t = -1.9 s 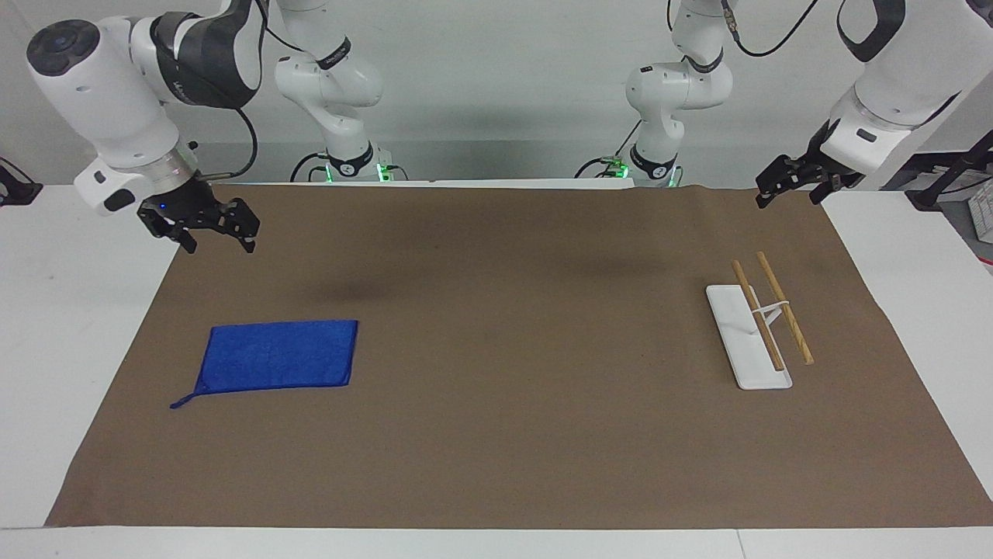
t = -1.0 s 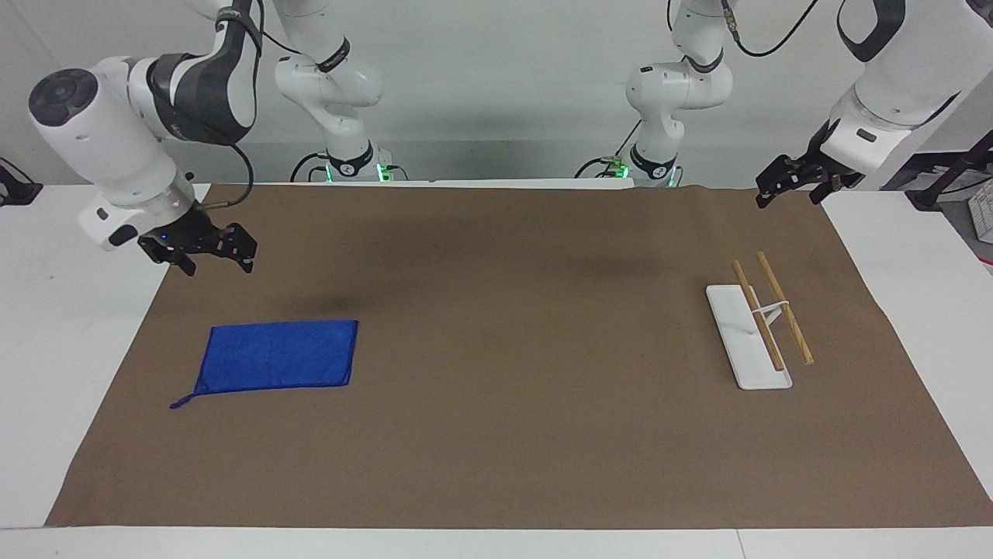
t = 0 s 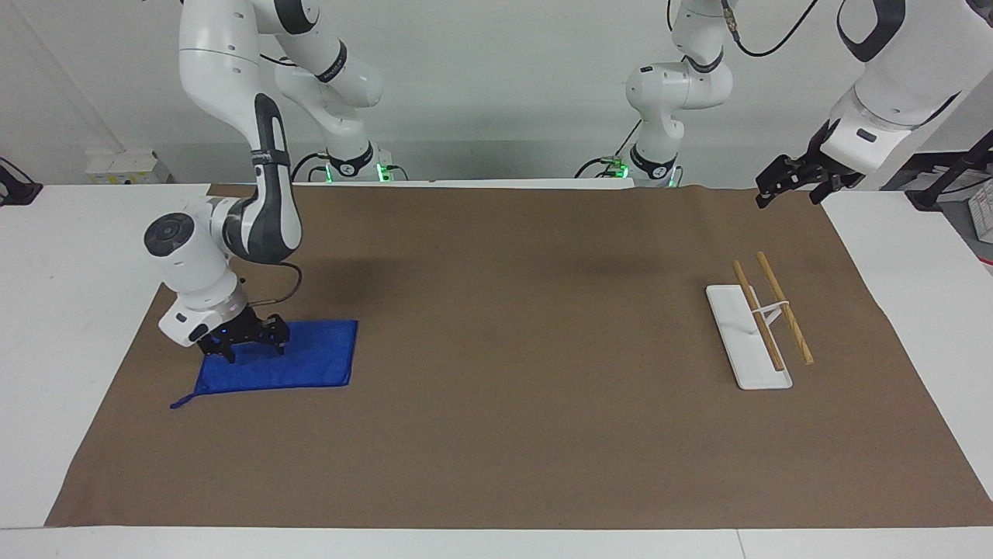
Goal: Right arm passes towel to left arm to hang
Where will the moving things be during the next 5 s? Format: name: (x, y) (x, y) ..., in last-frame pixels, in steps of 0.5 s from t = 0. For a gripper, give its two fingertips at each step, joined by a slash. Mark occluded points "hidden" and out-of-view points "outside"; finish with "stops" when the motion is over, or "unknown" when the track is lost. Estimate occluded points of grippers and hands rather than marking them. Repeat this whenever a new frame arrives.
blue towel: (278, 356) (278, 355) (286, 351) (330, 338) (445, 307) (534, 279) (581, 266) (586, 266) (586, 266) (589, 268) (588, 280)
robot's left gripper: (763, 203)/(813, 199) (763, 203)/(813, 199) (763, 203)/(813, 199) (763, 203)/(813, 199) (750, 226)/(784, 206) (680, 273)/(672, 237) (645, 271)/(624, 234) (627, 283)/(605, 249) (616, 287)/(606, 271) (611, 281)/(611, 280) (613, 284)/(613, 284)
robot's right gripper: (236, 359)/(281, 351) (245, 359)/(282, 352) (259, 358)/(267, 356) (309, 323)/(312, 323) (439, 284)/(440, 285) (517, 266)/(519, 268) (561, 257)/(562, 258) (570, 256)/(571, 257) (570, 256)/(571, 257) (570, 256)/(571, 257) (562, 251)/(572, 264)

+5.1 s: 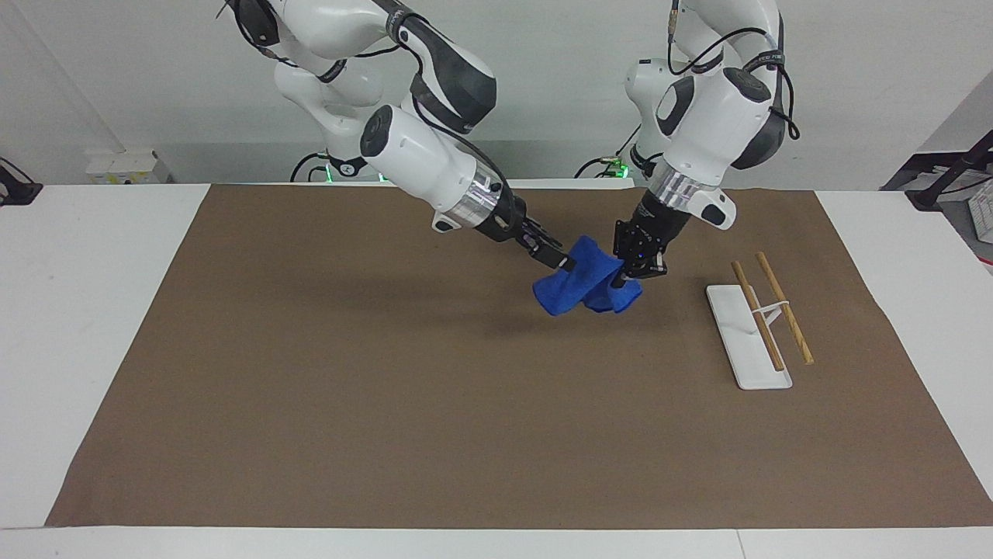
blue towel: (588, 283) (636, 312) (692, 319) (763, 325) (797, 331) (801, 332) (786, 331) (777, 329) (769, 336) stops
robot's left gripper: (617, 288)/(617, 287) (651, 300)/(650, 299) (725, 313)/(724, 313) (799, 316)/(798, 315) (841, 321)/(841, 321) (856, 319)/(856, 318) (827, 304)/(827, 303) (812, 294)/(812, 292) (831, 296)/(831, 278) (855, 274)/(862, 243) (770, 207)/(815, 193)
robot's right gripper: (557, 251)/(571, 266) (447, 274)/(489, 279) (281, 259)/(332, 260) (205, 231)/(258, 232) stops

